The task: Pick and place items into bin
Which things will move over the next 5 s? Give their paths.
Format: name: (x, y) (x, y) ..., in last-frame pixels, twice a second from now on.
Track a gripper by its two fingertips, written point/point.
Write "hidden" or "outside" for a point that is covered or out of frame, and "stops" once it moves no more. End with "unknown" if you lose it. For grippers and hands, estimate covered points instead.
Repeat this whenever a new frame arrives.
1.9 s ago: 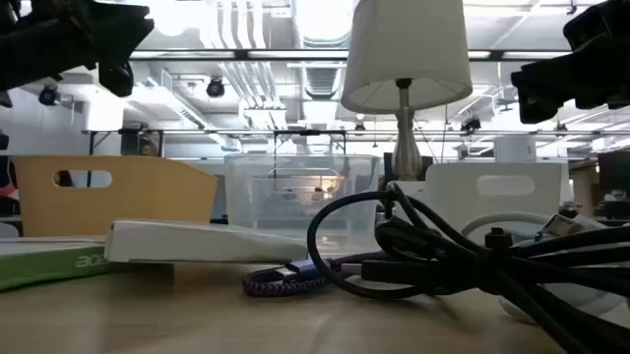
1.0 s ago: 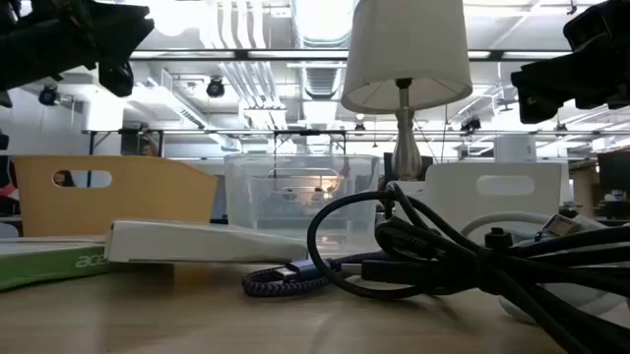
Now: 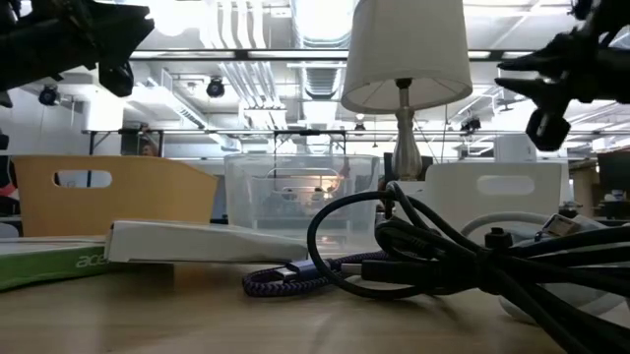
left gripper: (149, 10)/(154, 24) (148, 7)/(152, 21) (148, 6)/(152, 20) outside outside outside outside outside (83, 158)/(84, 154) (115, 209)/(108, 204) (122, 202)/(112, 198)
right gripper: (497, 65)/(494, 81) (491, 26)/(487, 47) (482, 13)/(479, 37) (468, 40)/(472, 64) (455, 67)/(465, 90) (449, 87)/(463, 115) (439, 100)/(455, 136) (391, 110)/(413, 152) (316, 141)/(355, 191) (266, 173)/(317, 226) (251, 199)/(310, 243)

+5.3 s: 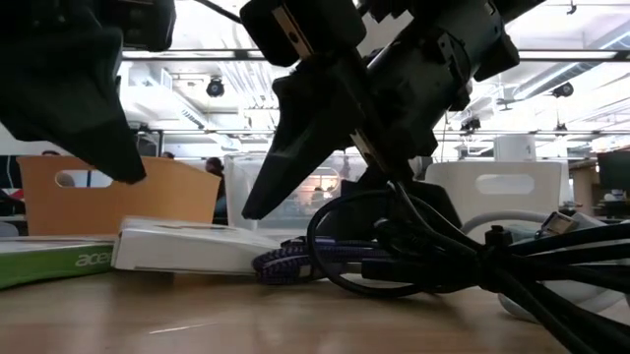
white Acer box: (202, 248) (201, 251) (189, 257) (172, 261) (168, 258) (163, 256) (163, 256) (169, 246) (190, 218) (214, 188) (210, 187)
green and white Acer box: (44, 260) (44, 260) (38, 259) (30, 257) stops
black cable bundle: (477, 264) (479, 264) (486, 264) (493, 265) (493, 265) (493, 265) (493, 265) (493, 265) (496, 266) stops
clear plastic bin: (299, 202) (300, 202) (299, 202) (295, 202) (290, 203) stops
left gripper: (137, 180)/(123, 178) (153, 198)/(139, 197) (135, 237)/(124, 237) (106, 240)/(95, 240) (90, 238)/(81, 238) (75, 236)/(67, 236) (64, 260)/(56, 255) (66, 251)/(59, 246) (134, 207)/(124, 204) (222, 162)/(208, 162) (206, 174)/(193, 172)
right gripper: (248, 217)/(313, 252) (248, 211)/(306, 249) (251, 210)/(298, 250) (241, 209)/(287, 251) (218, 197)/(265, 243) (195, 185)/(242, 236) (210, 207)/(260, 245) (215, 216)/(267, 249) (217, 212)/(266, 251) (235, 207)/(281, 251) (251, 149)/(297, 200)

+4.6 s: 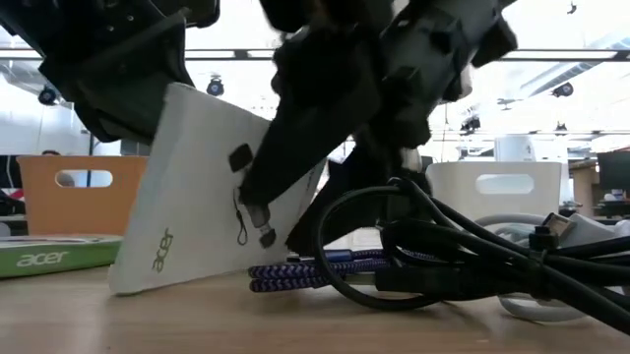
white Acer box: (216, 189) (209, 187) (214, 187) (219, 187) (224, 261) (224, 261) (224, 246) (210, 222) (230, 230) (253, 216) (253, 216)
left gripper: (224, 162)/(211, 162) (201, 177)/(189, 175) (201, 176)/(190, 174) (202, 175)/(190, 173) (247, 162)/(234, 164) (181, 203)/(172, 203) (153, 251)/(144, 250) (139, 269)/(129, 267) (140, 278)/(131, 278) (201, 176)/(193, 176) (151, 225)/(143, 224)
right gripper: (245, 202)/(291, 247) (253, 136)/(298, 189) (250, 120)/(295, 181) (252, 108)/(298, 174) (274, 141)/(325, 187) (289, 196)/(347, 236) (283, 202)/(340, 241) (258, 160)/(302, 220) (222, 192)/(280, 239) (231, 201)/(282, 210) (231, 200)/(283, 209)

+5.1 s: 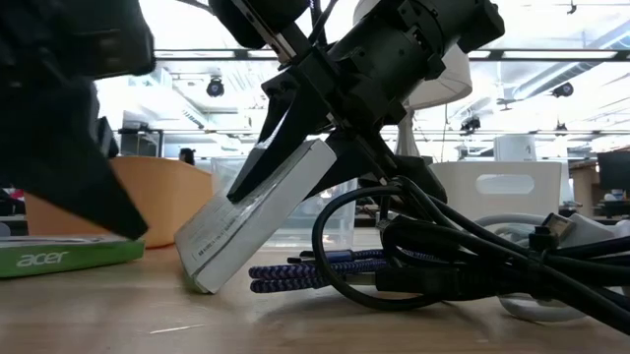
white Acer box: (253, 216) (351, 79) (413, 36) (478, 108) (469, 172) (478, 193) (482, 202) stops
left gripper: (141, 235)/(133, 234) (181, 103)/(171, 106) outside outside outside outside outside outside outside outside outside
right gripper: (231, 200)/(283, 208) (327, 87)/(369, 93) (388, 51)/(421, 52) (466, 107)/(495, 106) (454, 157)/(482, 152) (462, 137)/(482, 138) (440, 99)/(454, 114) (359, 106)/(386, 136) (269, 149)/(310, 178) (233, 160)/(278, 187) (230, 157)/(276, 184)

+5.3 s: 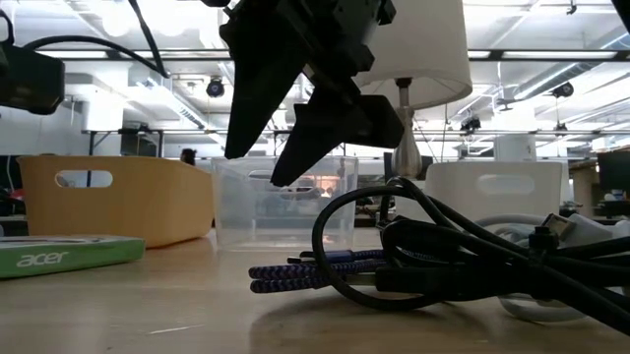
green and white Acer box: (30, 256) (36, 258) (59, 265) (81, 268) (78, 264) (50, 237) (45, 235) (44, 221) (44, 209) (67, 214) (132, 208)
left gripper: outside outside outside (28, 219)/(18, 221) (22, 246)/(12, 248) outside outside outside outside outside (61, 211)/(47, 213)
right gripper: (230, 157)/(277, 185) (188, 153)/(240, 191) (185, 223)/(243, 252) (176, 235)/(226, 257) (152, 217)/(188, 239) (117, 195)/(168, 229) (96, 182)/(162, 228) (93, 178)/(164, 227) (76, 143)/(139, 206) (90, 153)/(143, 208) (134, 179)/(183, 199)

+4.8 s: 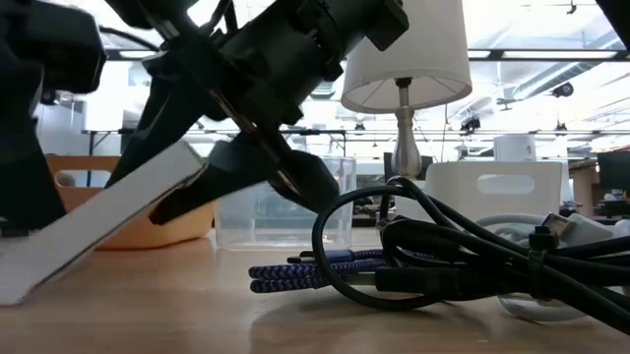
green and white Acer box: (91, 223) (194, 185) (389, 37) (482, 112) (474, 175) (483, 196) (487, 203) stops
left gripper: (61, 228)/(47, 230) (61, 185)/(47, 188) (79, 173)/(65, 175) (101, 158)/(89, 160) (114, 145)/(102, 147) (155, 127)/(143, 133) (156, 84)/(145, 98) (134, 86)/(123, 91) (35, 109)/(26, 108) outside outside
right gripper: (104, 191)/(156, 220) (179, 161)/(224, 167) (366, 33)/(402, 35) (471, 112)/(498, 112) (459, 169)/(486, 165) (459, 171)/(490, 172) (473, 125)/(500, 130) (475, 109)/(484, 105) (480, 108)/(456, 125) (522, 117)/(481, 131) (577, 141)/(529, 150)

